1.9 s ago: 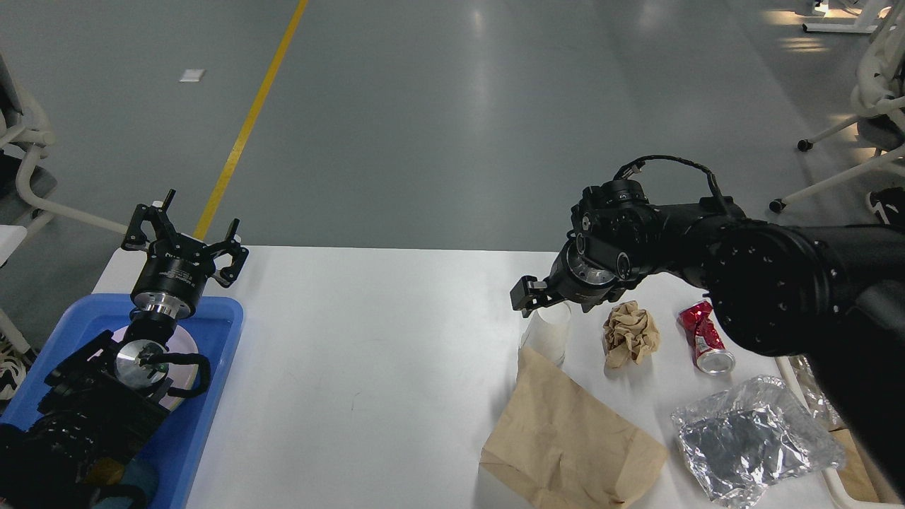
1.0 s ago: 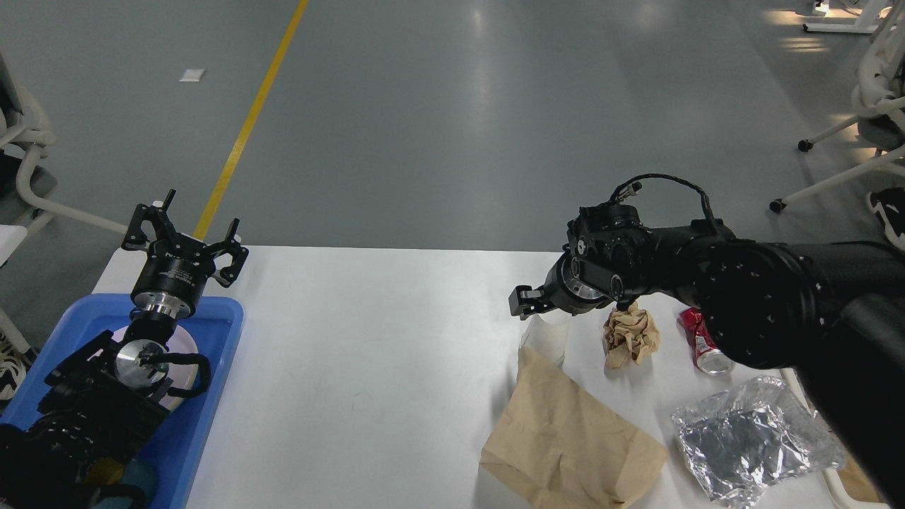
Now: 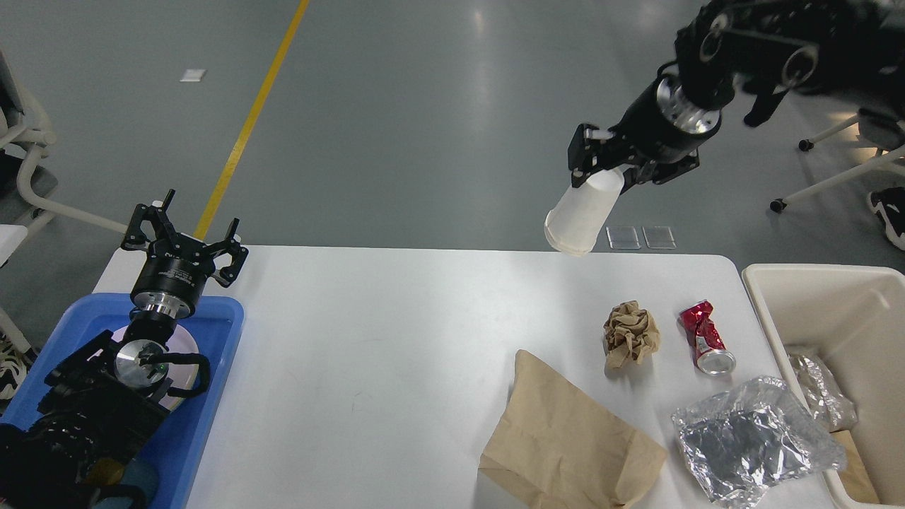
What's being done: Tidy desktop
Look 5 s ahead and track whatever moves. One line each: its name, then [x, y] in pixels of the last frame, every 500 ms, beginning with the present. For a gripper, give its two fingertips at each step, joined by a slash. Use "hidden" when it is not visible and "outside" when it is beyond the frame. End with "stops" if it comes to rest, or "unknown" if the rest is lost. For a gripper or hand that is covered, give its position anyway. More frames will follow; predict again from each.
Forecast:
white paper cup: [584, 212] [775, 199] [878, 357] hidden hidden hidden hidden hidden hidden hidden hidden
silver foil bag: [754, 440] [754, 440] [754, 440] [754, 440] [754, 440] [754, 440] [754, 440] [755, 442] [756, 445] [768, 446] [793, 425]
robot's right gripper: [579, 205]/[579, 205] [765, 159]/[765, 159] [873, 317]/outside [845, 341]/outside [780, 293]/[851, 310] [729, 275]/[809, 288] [696, 375]/[765, 385] [662, 439]/[725, 448] [664, 421]/[714, 428] [686, 455]/[686, 455] [702, 424]/[702, 424]

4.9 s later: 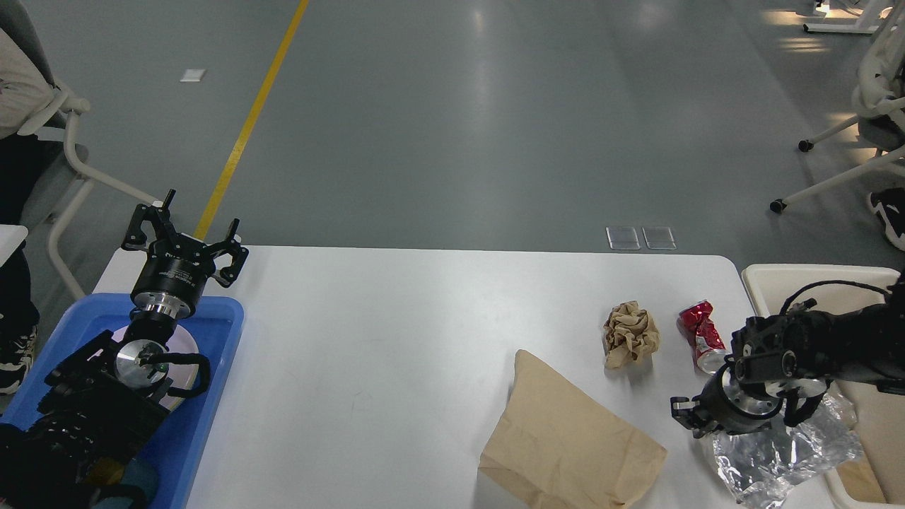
silver foil bag: [781, 447] [841, 341] [861, 257] [893, 334] [856, 409] [850, 460] stops
robot's right gripper: [690, 437]/[690, 437] [749, 327]/[749, 327] [787, 202]/[787, 202] [864, 266]/[864, 266] [835, 334]/[902, 355] [798, 321]/[865, 331] [693, 263]/[762, 261] [633, 274]/[708, 256] [549, 377]/[613, 372] [492, 399]/[550, 396] [492, 397]/[550, 396]

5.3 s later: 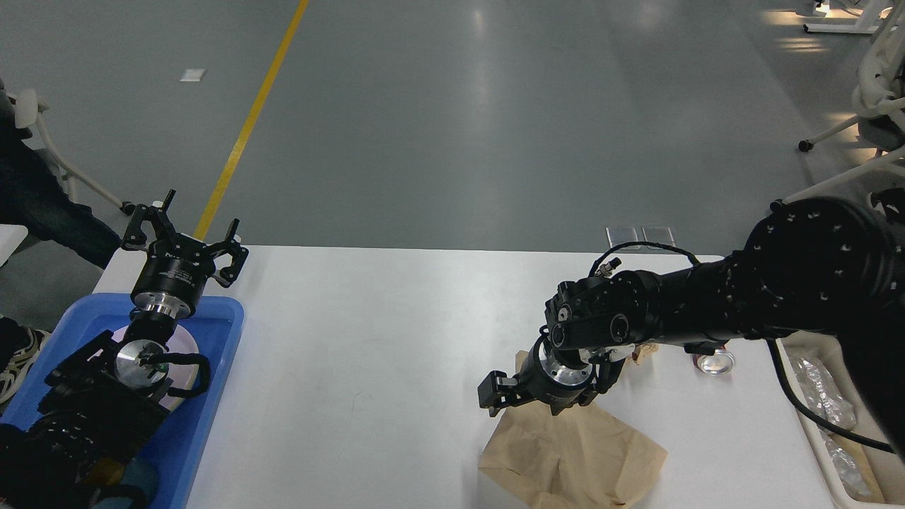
flat brown paper bag: [568, 438] [570, 452] [624, 394] [682, 306] [814, 287] [881, 318] [859, 379] [851, 393] stops
robot's right gripper: [492, 410]/[546, 408] [533, 435]/[533, 435] [561, 404]/[561, 404] [636, 290]/[636, 290] [768, 220]/[768, 220] [876, 265]/outside [862, 320]/outside [750, 229]/[818, 240] [686, 223]/[765, 217] [702, 298]/[768, 297] [698, 334]/[759, 336]

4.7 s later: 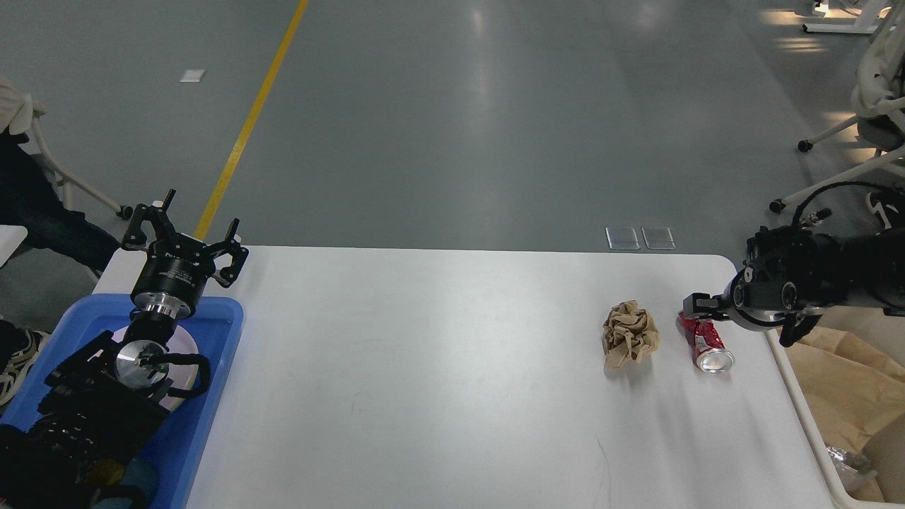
crushed red can: [706, 338] [706, 338] [706, 338] [706, 338] [709, 322] [713, 300] [777, 204] [889, 331] [829, 425] hidden hidden
robot's right gripper: [704, 316]/[769, 318] [690, 346]/[750, 348] [686, 345]/[743, 344] [702, 352]/[726, 351] [711, 354]/[711, 354] [717, 321]/[717, 321] [769, 229]/[769, 229] [887, 323]/[887, 323] [872, 375]/outside [781, 244]/[854, 257] [684, 203]/[765, 196]

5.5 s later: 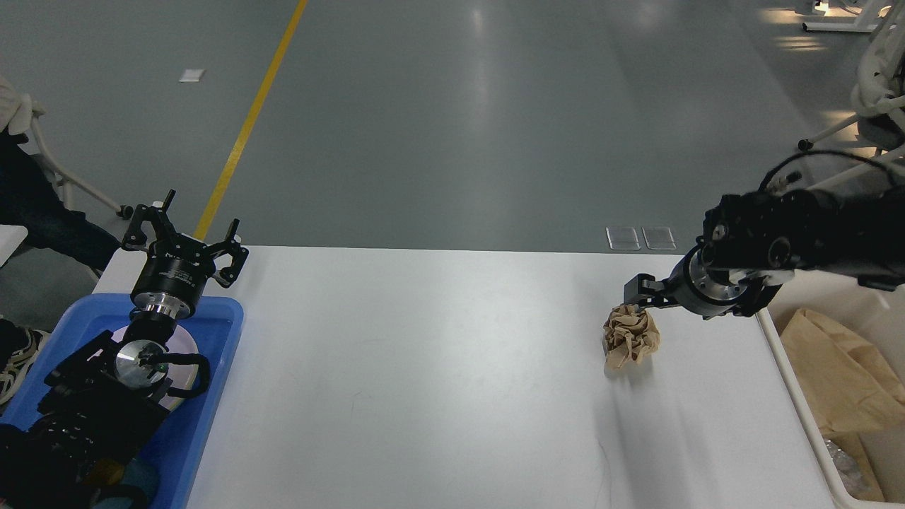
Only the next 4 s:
crumpled brown paper ball: [631, 335] [634, 336] [640, 338] [652, 312] [687, 235] [814, 255] hidden hidden hidden
robot's right gripper: [637, 305]/[699, 311] [618, 319]/[673, 325] [643, 336]/[652, 337] [640, 348]/[640, 348] [689, 251]/[689, 251] [820, 261]/[820, 261] [896, 324]/outside [871, 309]/outside [804, 152]/[783, 200]

